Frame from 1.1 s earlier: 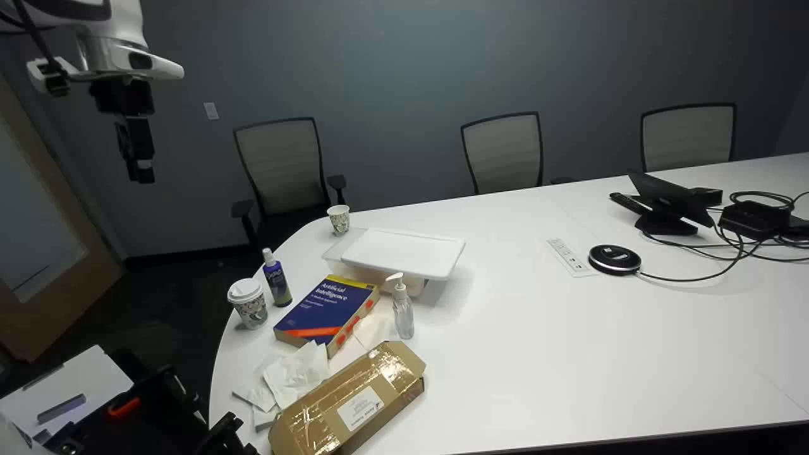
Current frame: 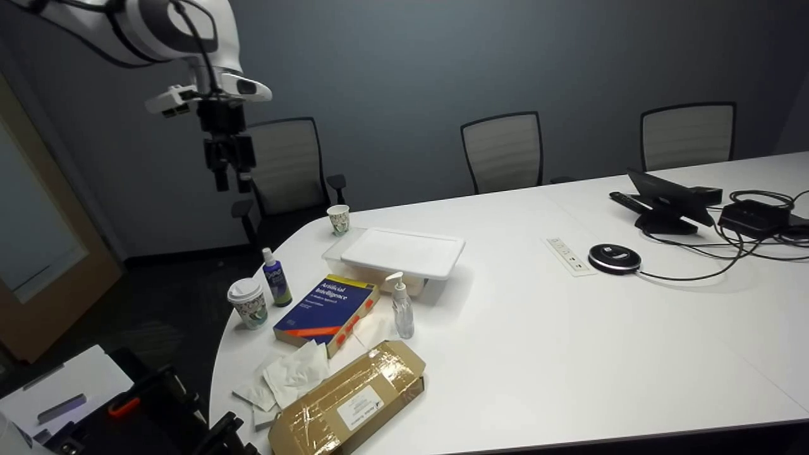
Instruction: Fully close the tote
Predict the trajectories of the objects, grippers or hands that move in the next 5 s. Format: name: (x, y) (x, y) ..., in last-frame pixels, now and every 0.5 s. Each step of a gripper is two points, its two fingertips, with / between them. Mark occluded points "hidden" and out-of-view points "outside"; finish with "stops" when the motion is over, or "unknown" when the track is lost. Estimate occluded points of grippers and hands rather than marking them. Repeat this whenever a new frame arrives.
white plastic tote lid: (404, 252) (404, 252) (404, 252) (404, 252) (404, 252) (404, 252) (404, 252) (401, 251) (395, 250) (390, 249) (386, 249)
gripper: (247, 193)/(225, 191) (306, 211)/(279, 208) (333, 220)/(303, 218) (338, 226)/(308, 223) (340, 233)/(311, 231) (355, 234)/(328, 233) (364, 240)/(339, 239) (362, 248)/(337, 247) (359, 248)/(334, 246) (351, 248)/(326, 245) (346, 248)/(320, 245)

